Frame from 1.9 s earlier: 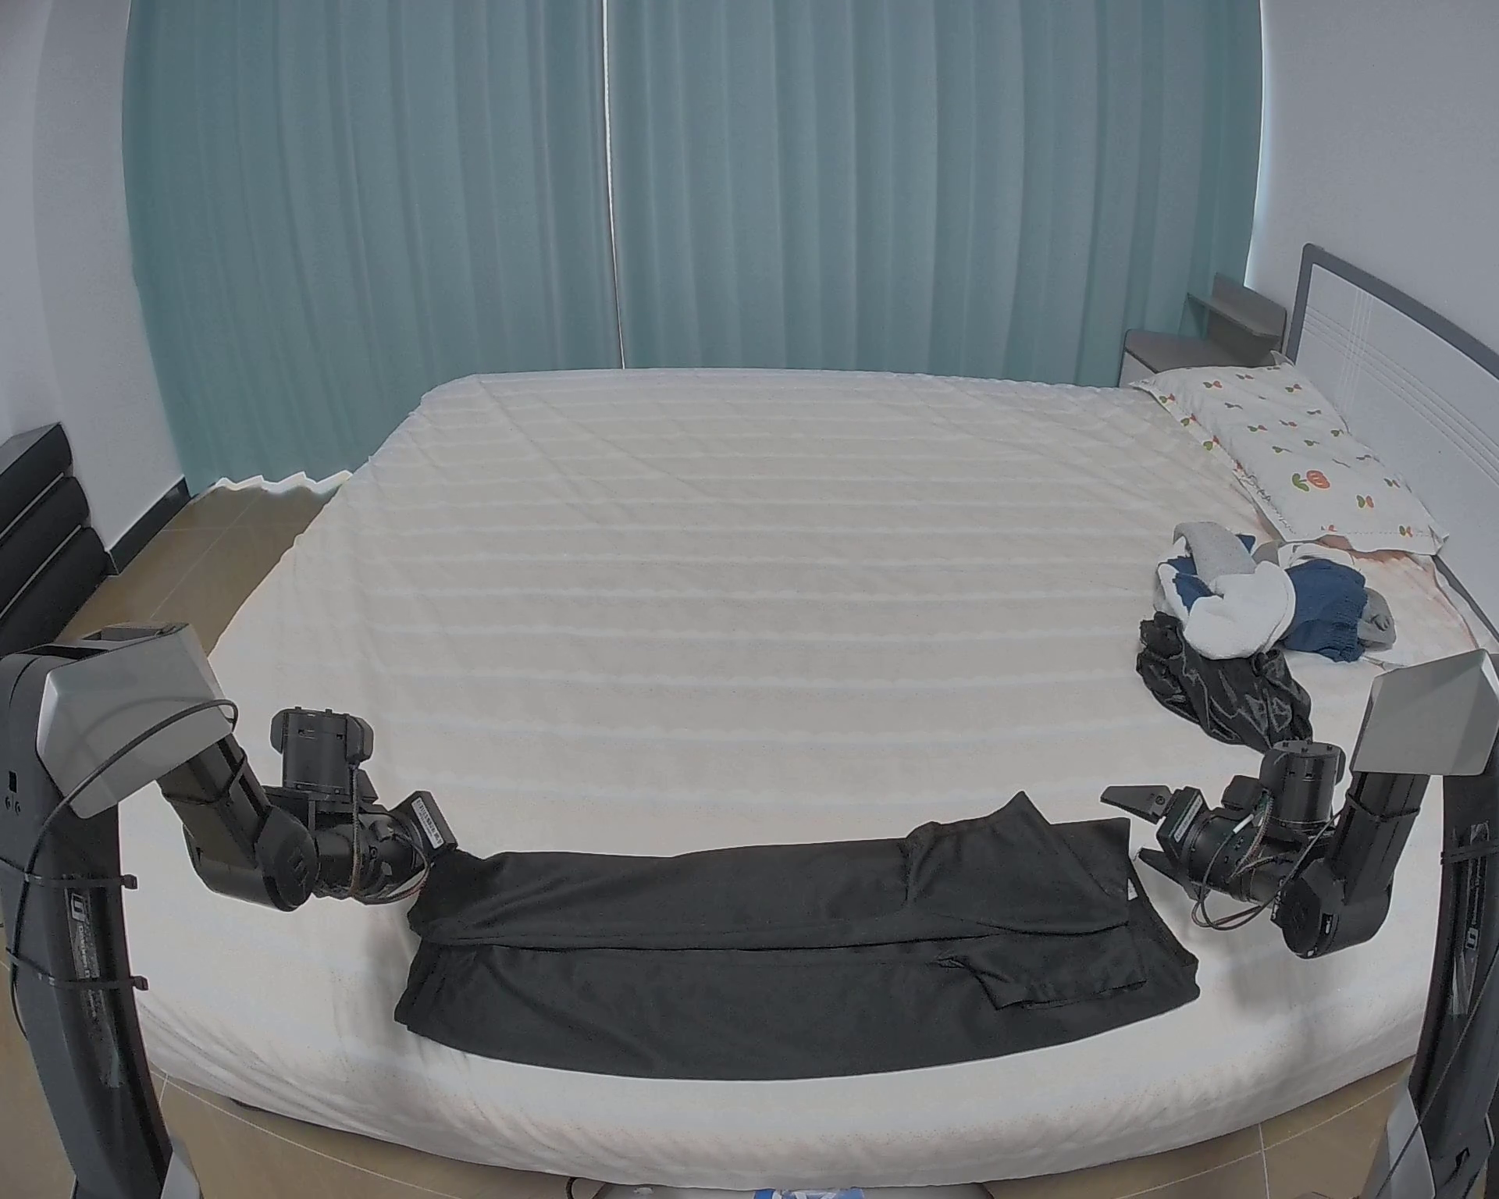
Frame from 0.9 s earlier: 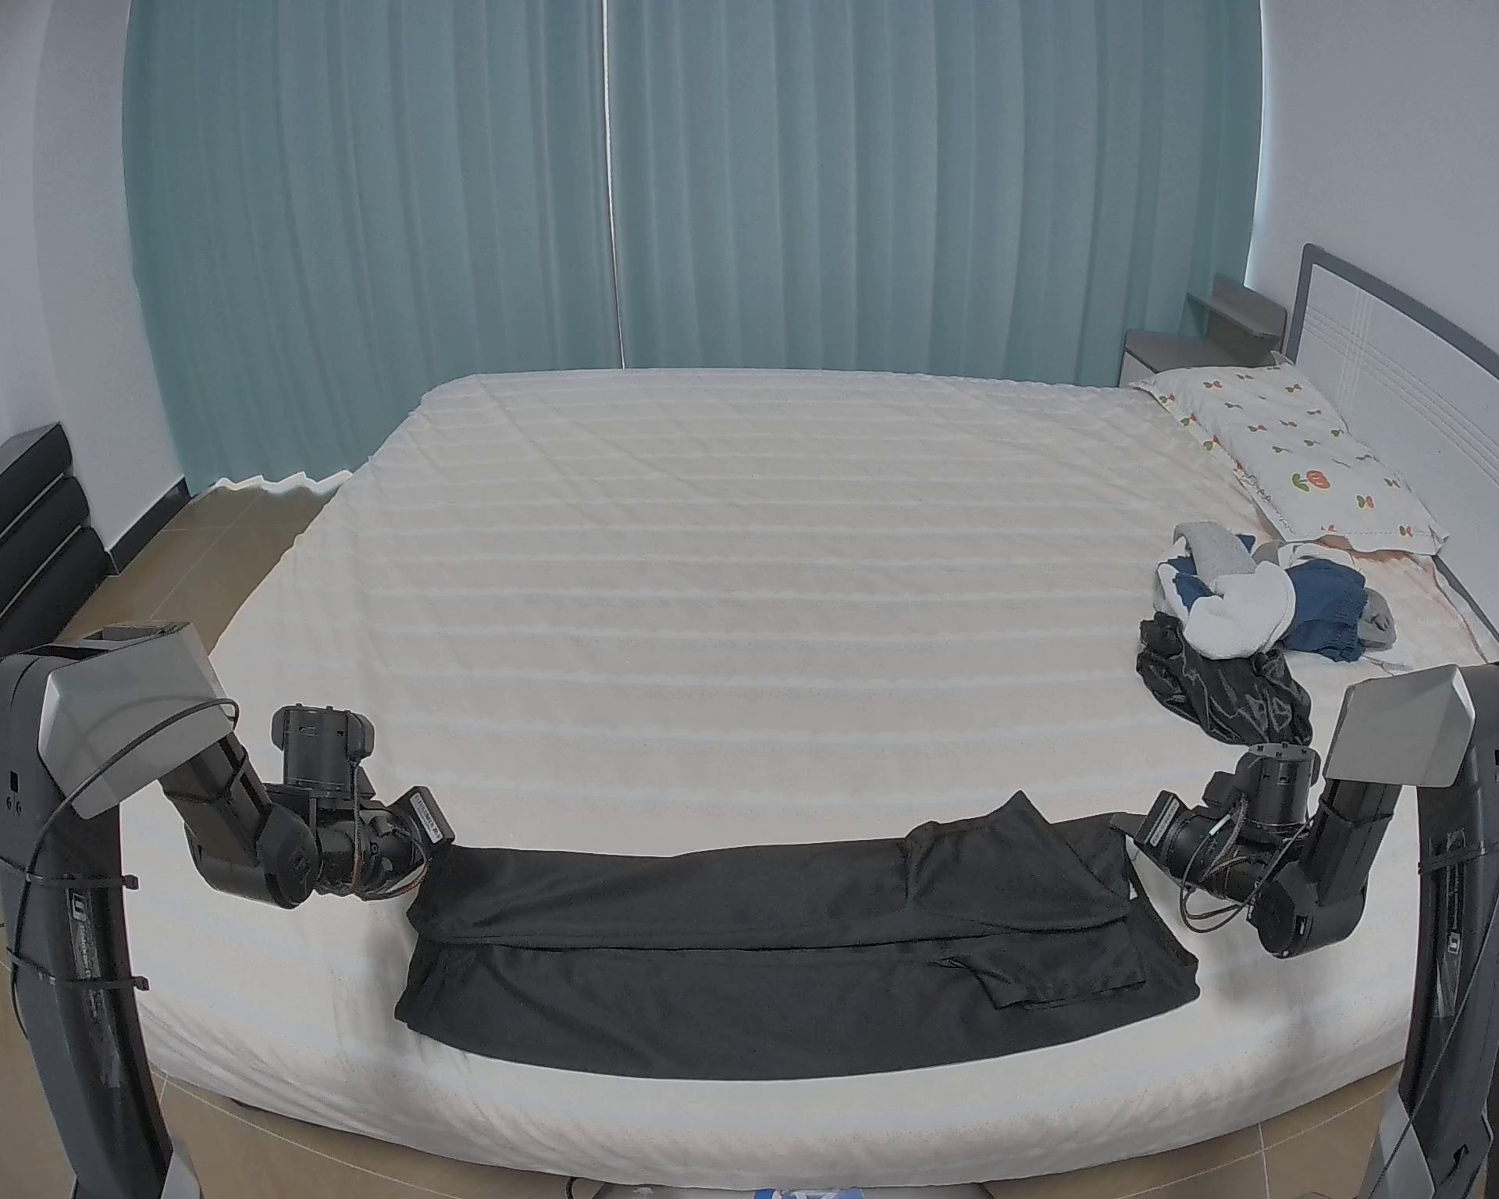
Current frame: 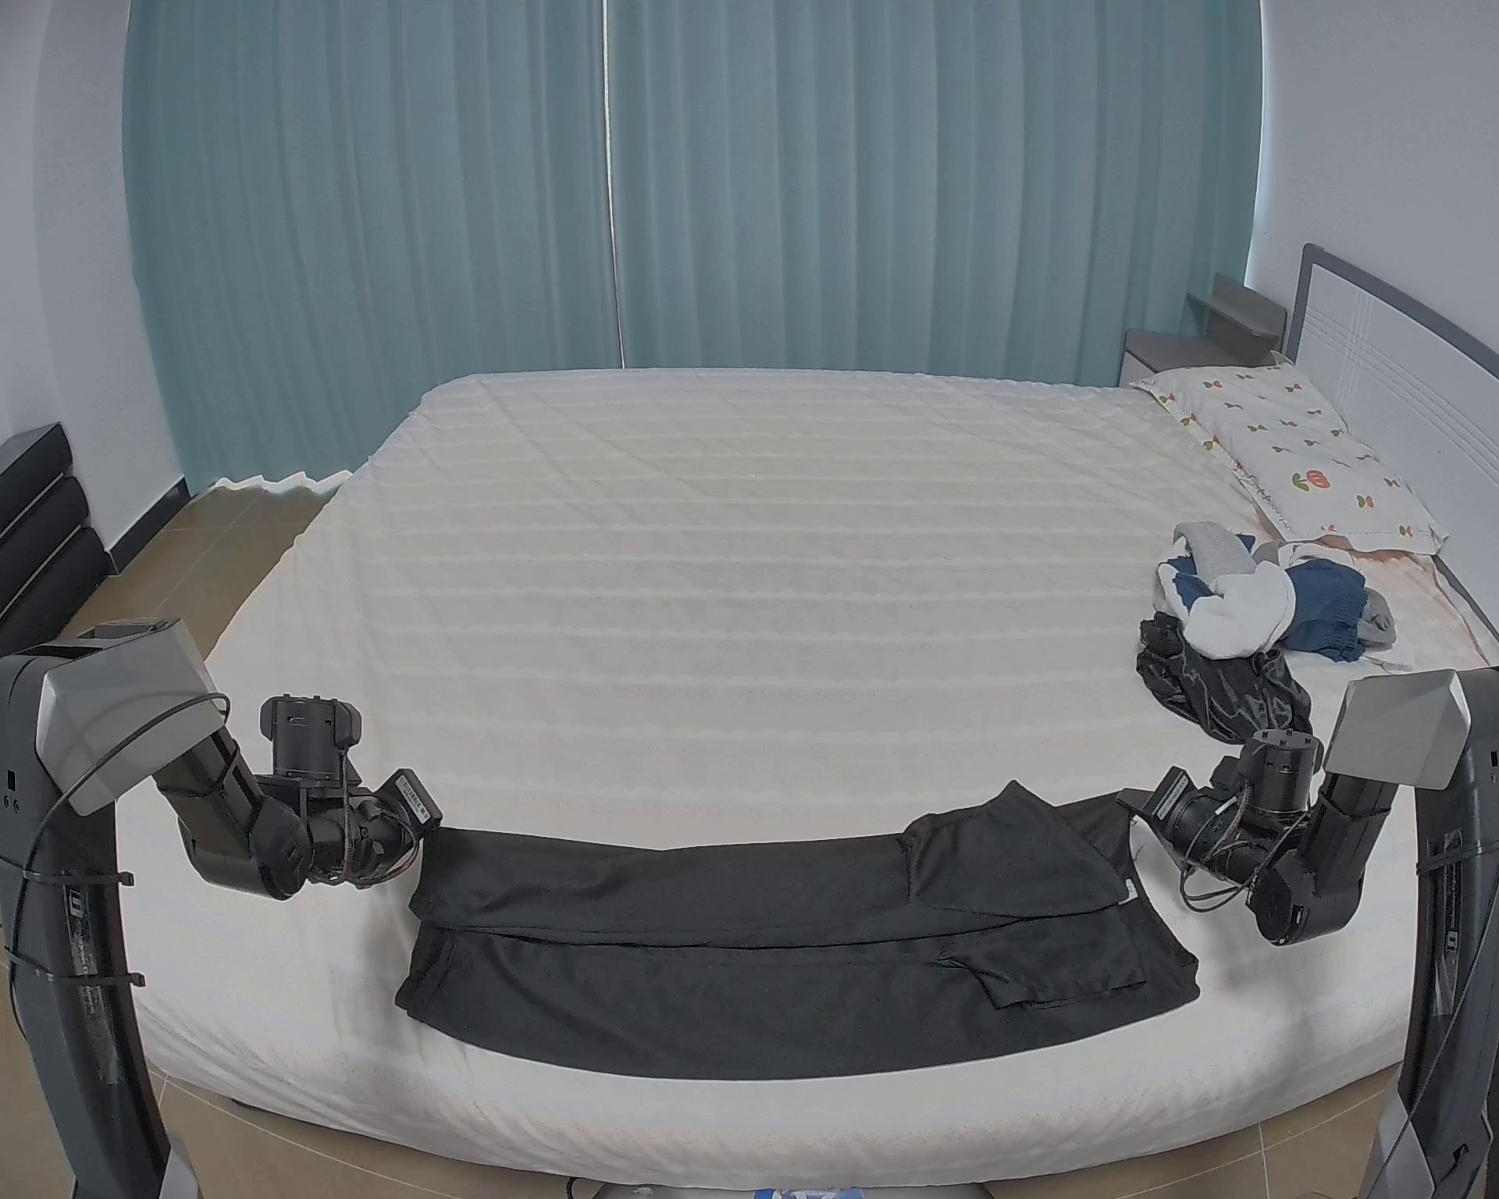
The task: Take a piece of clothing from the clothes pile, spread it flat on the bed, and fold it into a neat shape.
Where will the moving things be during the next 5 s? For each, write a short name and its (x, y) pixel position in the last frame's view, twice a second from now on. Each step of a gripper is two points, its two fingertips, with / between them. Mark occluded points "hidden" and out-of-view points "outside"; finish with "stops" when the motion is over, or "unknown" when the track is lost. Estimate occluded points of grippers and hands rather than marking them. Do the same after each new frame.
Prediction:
robot's left gripper: (433, 823)/(437, 819) (433, 809)/(436, 806) (410, 840)/(465, 783) (410, 917)/(480, 855) (444, 910)/(515, 837) (452, 938)/(531, 875) (464, 898)/(474, 890) (464, 876)/(468, 872) (465, 858)/(470, 854) (466, 855)/(471, 852) (466, 818)/(470, 815)
robot's right gripper: (1127, 786)/(1129, 789) (1127, 781)/(1129, 784) (1110, 768)/(1140, 812) (1122, 790)/(1159, 846) (1125, 793)/(1162, 850) (1122, 790)/(1157, 849) (1099, 788)/(1139, 847) (1031, 844)/(1090, 898) (1036, 856)/(1099, 910) (1059, 849)/(1099, 886) (1085, 821)/(1089, 824)

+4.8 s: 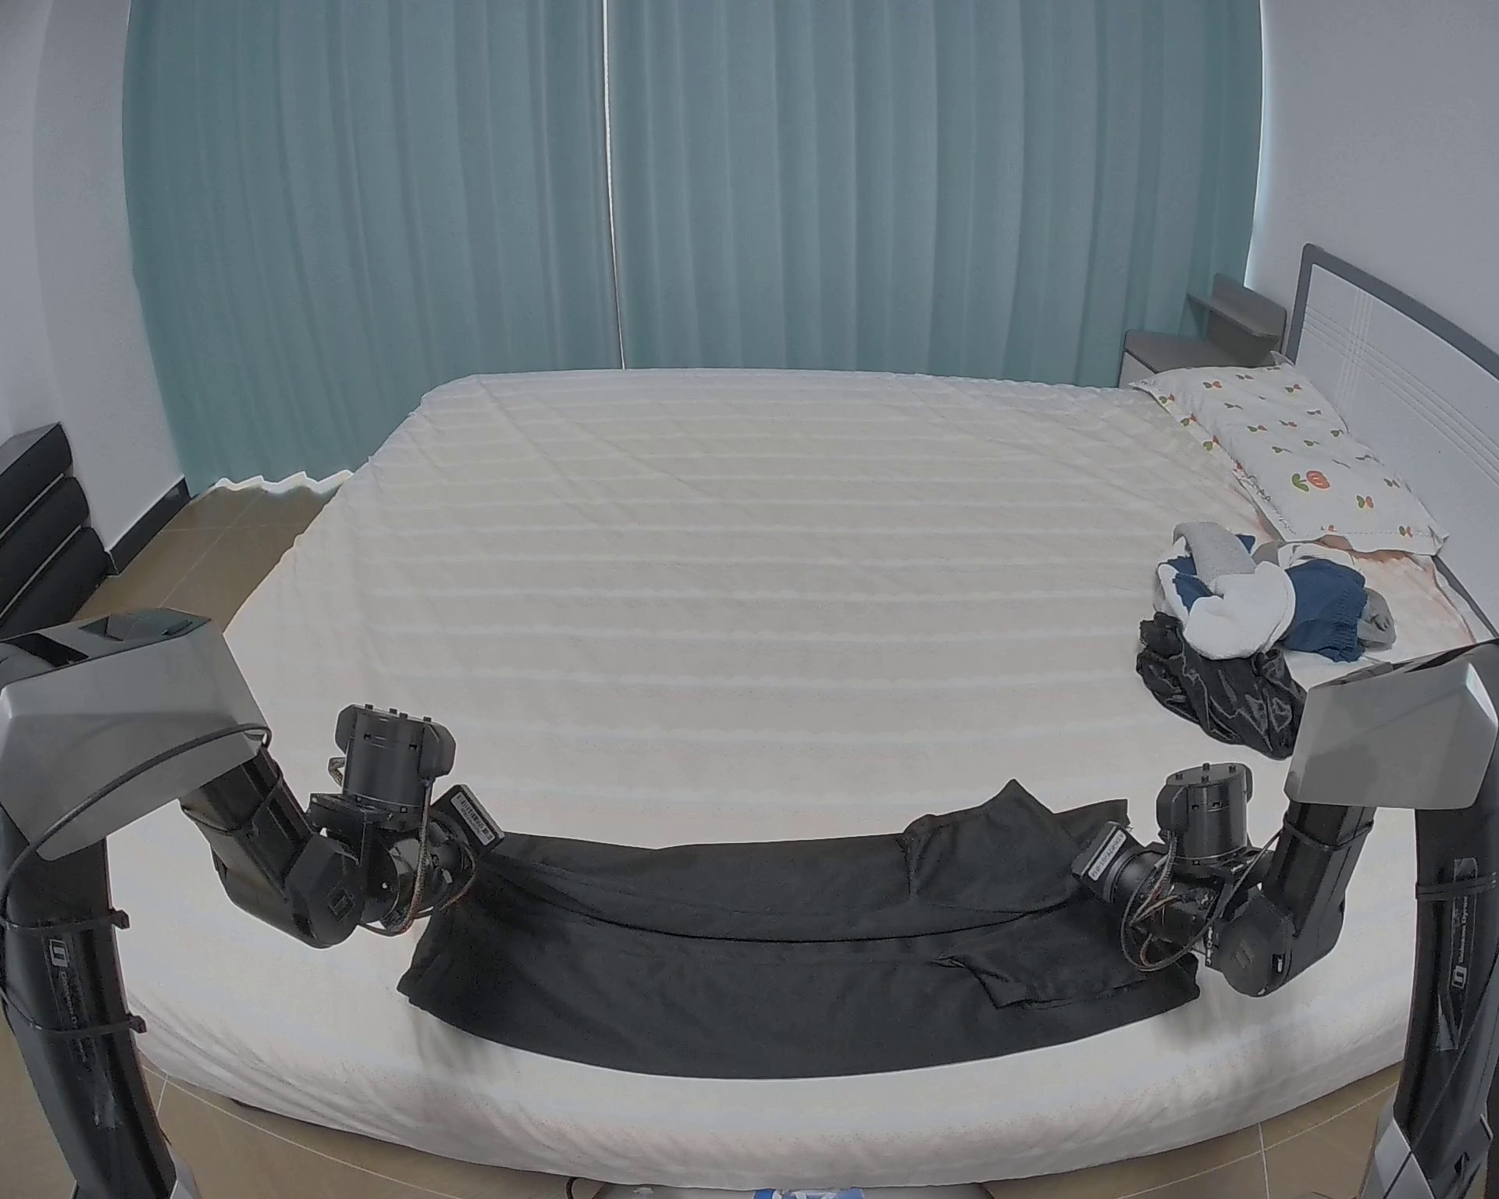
robot's left gripper: (467, 840)/(472, 837) (457, 763)/(461, 759) (452, 802)/(456, 799) (453, 881)/(458, 879) (458, 896)/(463, 895) (458, 891)/(463, 889) (455, 894)/(464, 892) (404, 894)/(497, 866) (396, 825)/(472, 772) (438, 831)/(508, 778) (464, 819)/(470, 815)
robot's right gripper: (1081, 855)/(1085, 858) (1102, 739)/(1105, 743) (1105, 801)/(1108, 804) (1091, 867)/(1095, 870) (1091, 890)/(1095, 893) (1101, 899)/(1105, 901) (1100, 913)/(1105, 915) (1069, 893)/(1143, 917) (1126, 809)/(1195, 848) (1127, 795)/(1180, 846) (1114, 792)/(1162, 846)

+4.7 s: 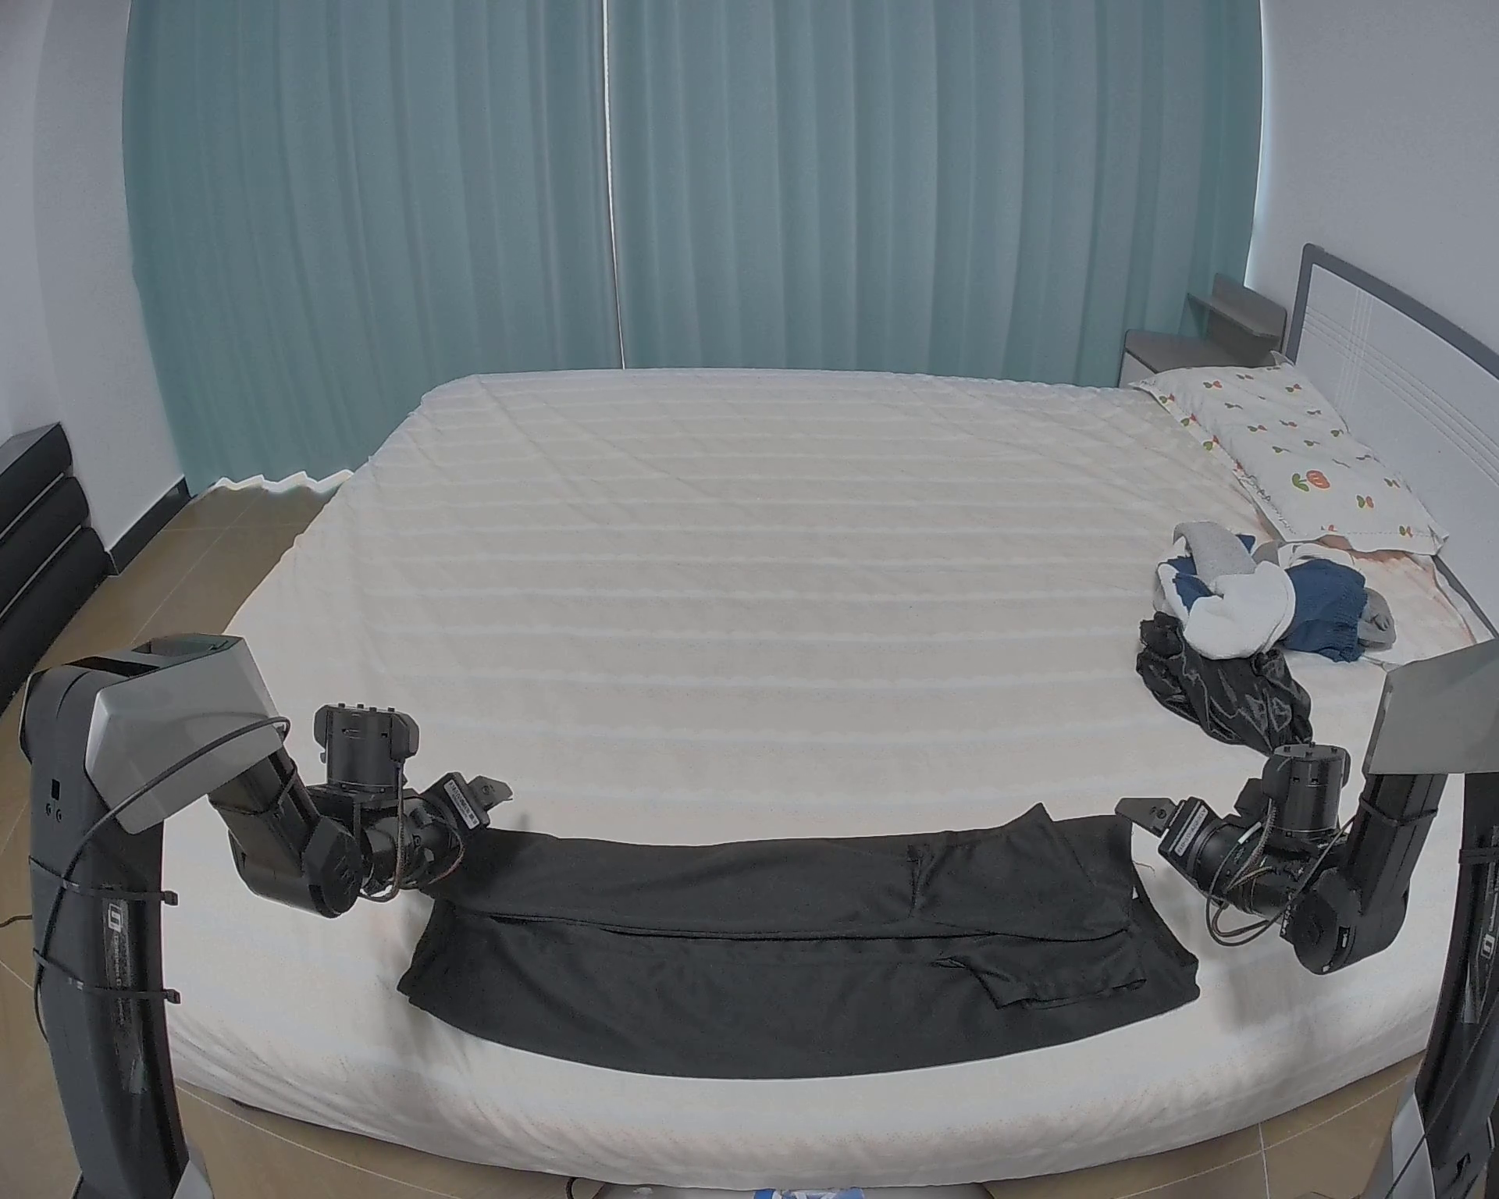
robot's left gripper: (441, 841)/(508, 791) (457, 819)/(461, 816) (454, 821)/(458, 818) (455, 823)/(458, 820) (425, 851)/(488, 796) (419, 848)/(479, 784) stops
robot's right gripper: (1124, 798)/(1177, 849) (1106, 788)/(1154, 841) (1122, 811)/(1126, 815) (1133, 795)/(1136, 798) (1124, 771)/(1166, 826) (1067, 797)/(1129, 833) (1033, 845)/(1097, 869) (1087, 877)/(1091, 878) (1083, 896)/(1106, 903) (1088, 869)/(1153, 903) (1079, 902)/(1131, 966)

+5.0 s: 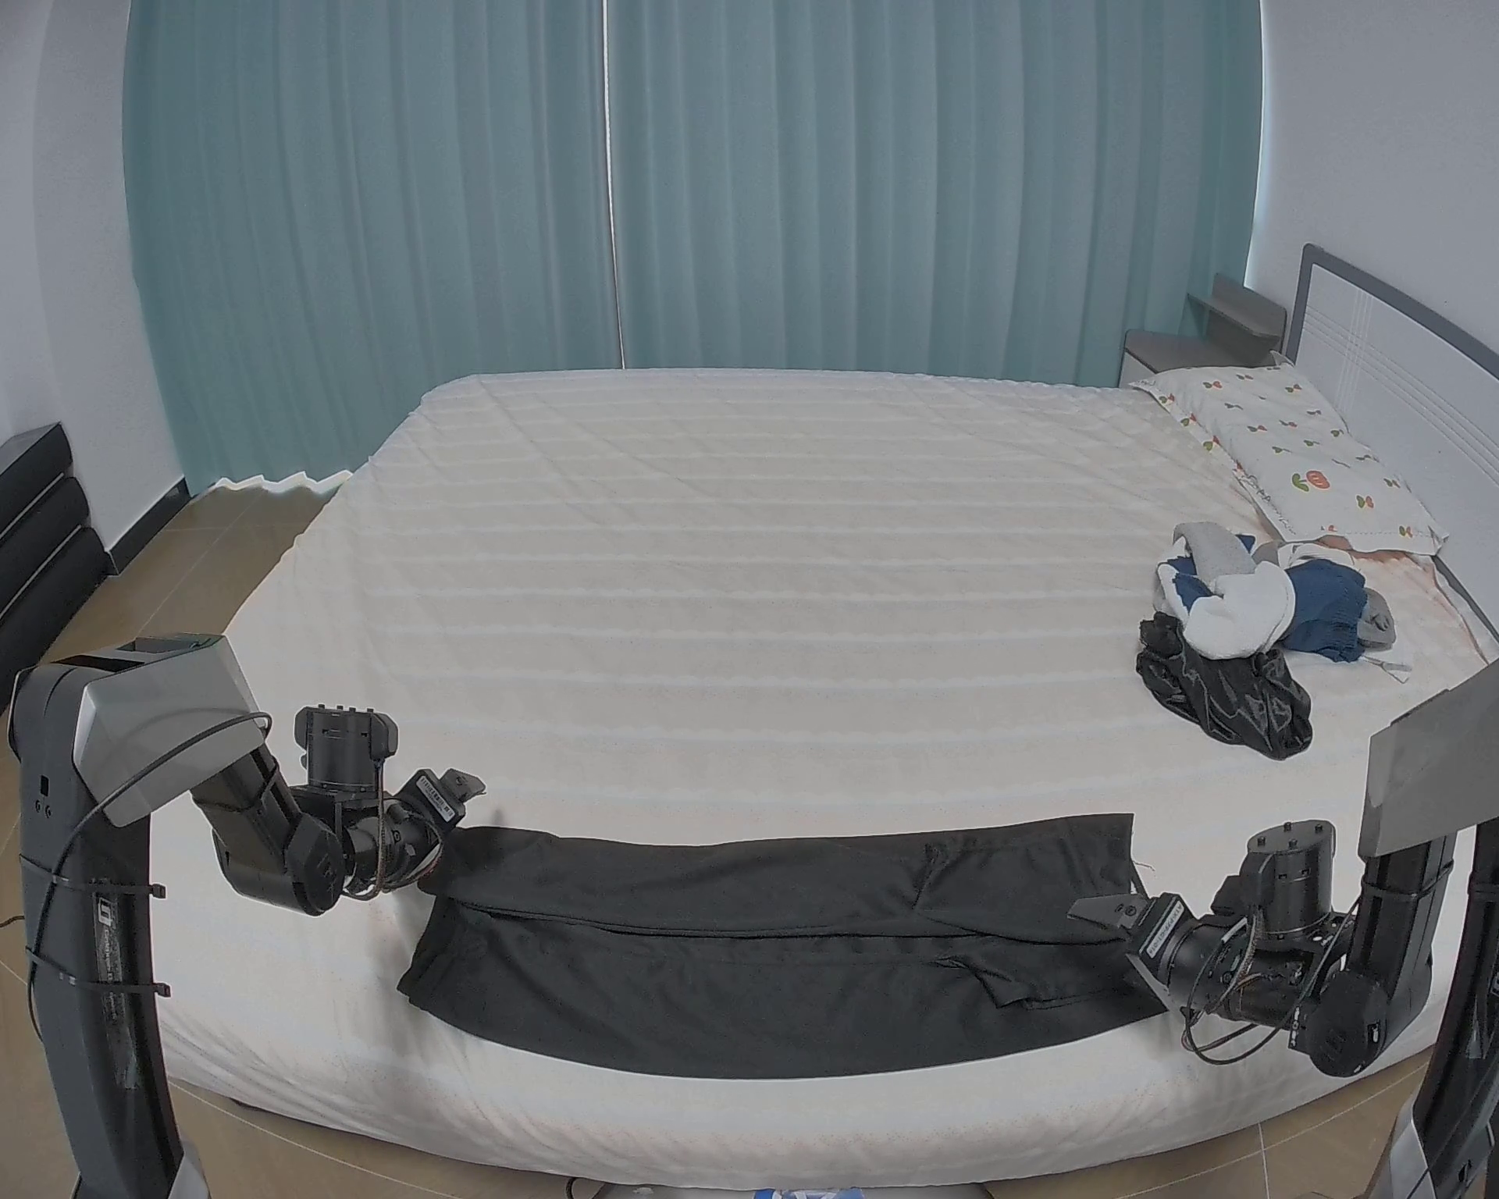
robot's right gripper: (1079, 902)/(1131, 966) (1048, 939)/(1103, 1004) (1044, 939)/(1100, 1003) (1034, 936)/(1090, 999) (1040, 935)/(1079, 980) (1064, 983)/(1067, 986) (1072, 991)/(1076, 994) (1037, 987)/(1104, 1035) (1067, 940)/(1137, 993) (1040, 920)/(1099, 980) (1042, 945)/(1101, 1004)

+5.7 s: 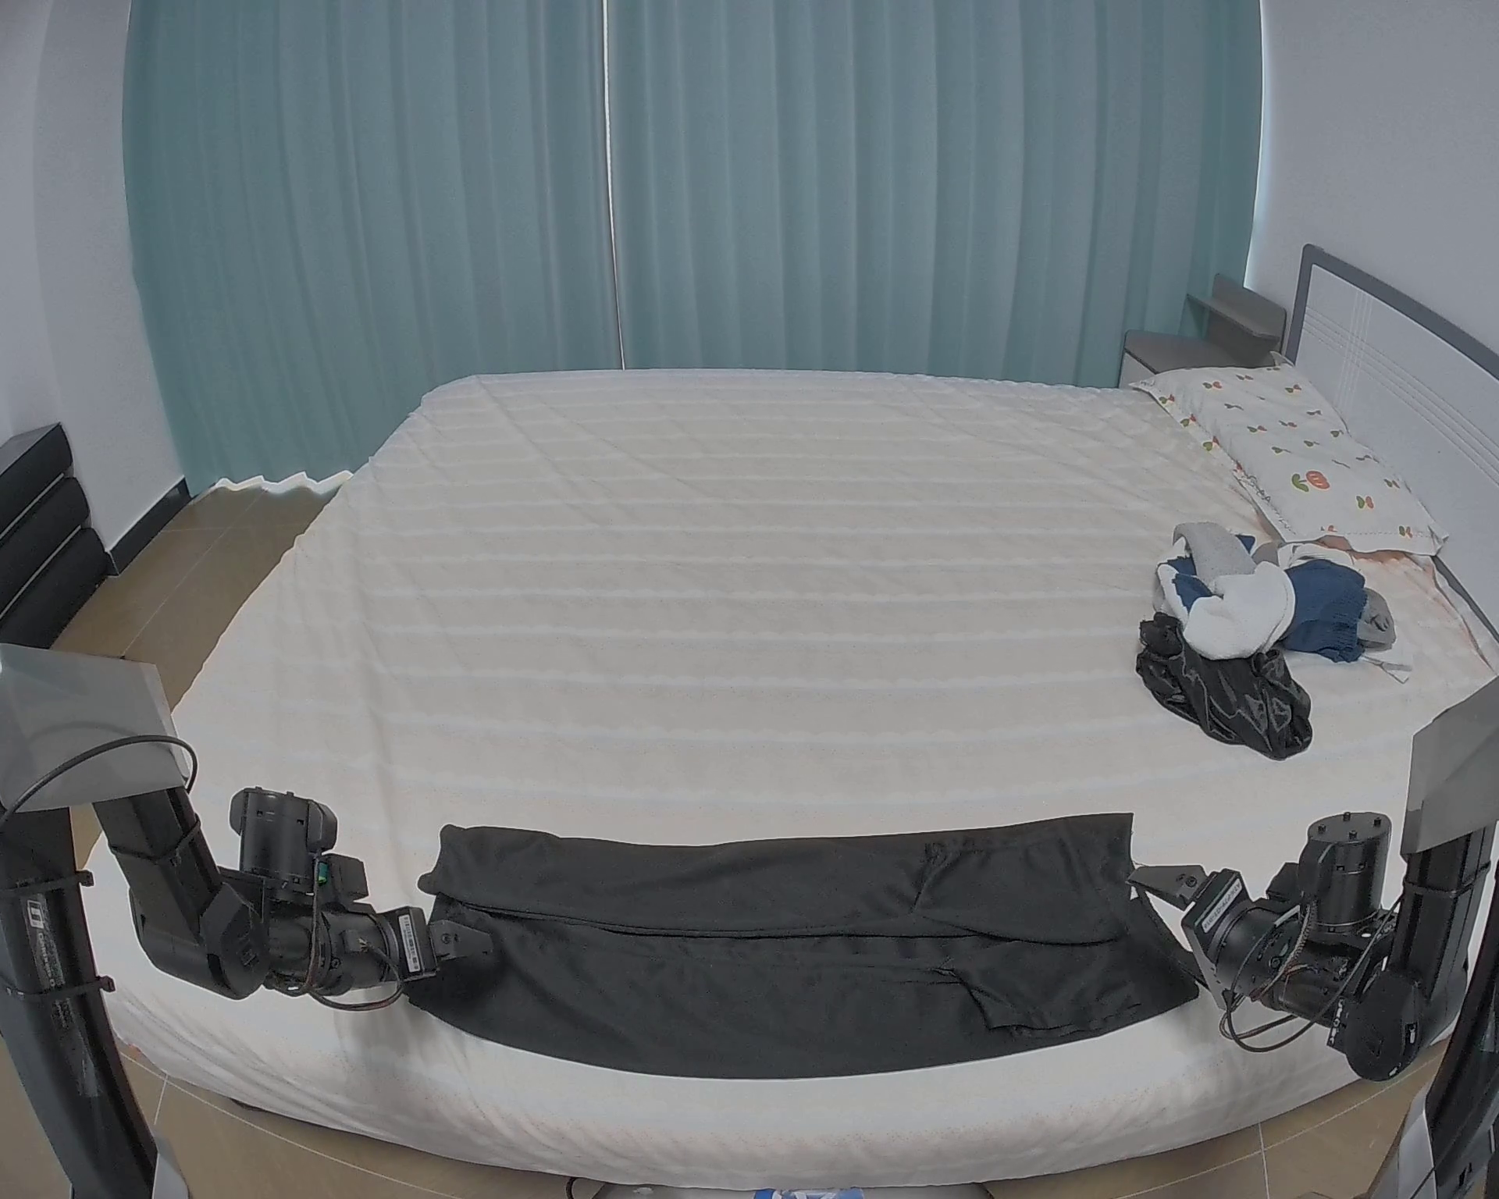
robot's left gripper: (406, 959)/(489, 941) (422, 970)/(428, 970) (400, 988)/(410, 989) (342, 938)/(427, 927) (364, 824)/(431, 765) (419, 833)/(492, 787) (429, 853)/(501, 812) (444, 838)/(449, 835) (418, 833)/(471, 796) (428, 846)/(502, 812) (443, 878)/(519, 865)
robot's right gripper: (1138, 870)/(1176, 946) (1143, 871)/(1181, 947) (1142, 872)/(1180, 948) (1142, 872)/(1179, 948) (1144, 873)/(1176, 952) (1179, 866)/(1196, 949) (1175, 874)/(1194, 957) stops

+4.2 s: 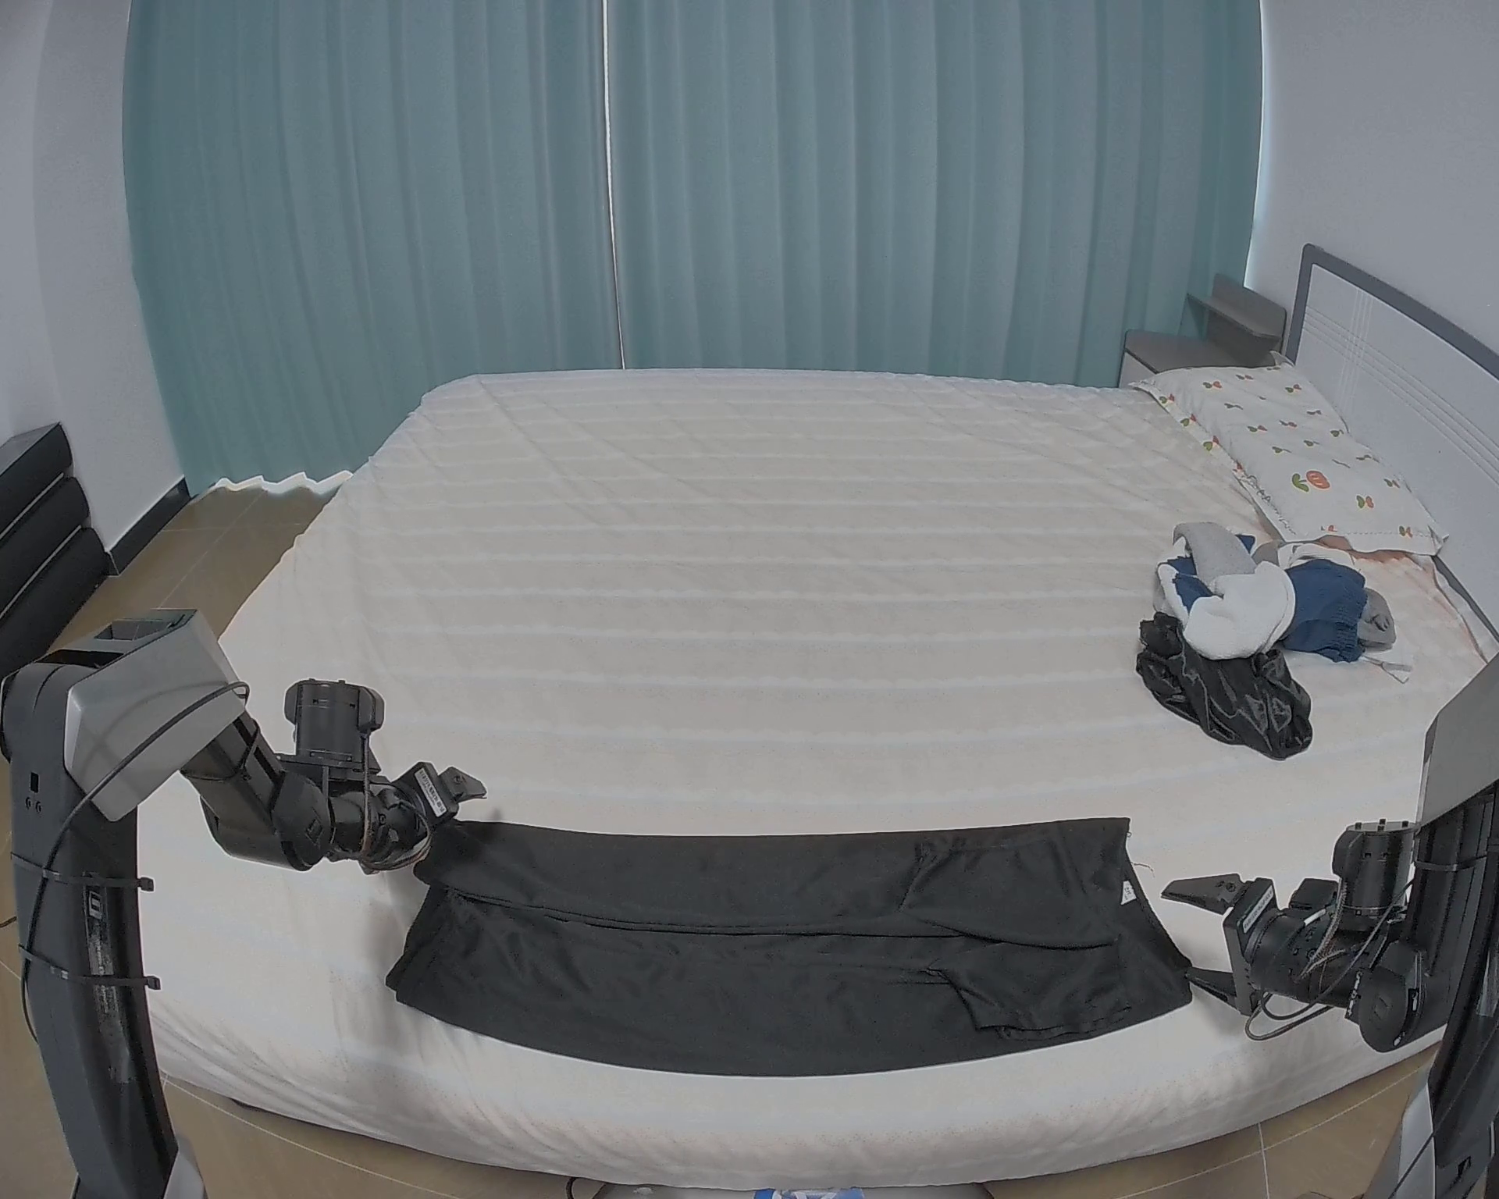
black T-shirt: (785, 941) (785, 941) (785, 941) (785, 941) (785, 943) (785, 942) (786, 926) (787, 906) (779, 903) (750, 905) (709, 906)
robot's left gripper: (412, 841)/(481, 791) (432, 855)/(509, 832) (446, 884)/(523, 873) (472, 874)/(479, 873) (460, 874)/(467, 873) (460, 868)/(467, 867) (461, 863)/(468, 862) (473, 836)/(479, 834) (508, 832)/(515, 830) (546, 837)/(554, 835) (624, 829)/(634, 827)

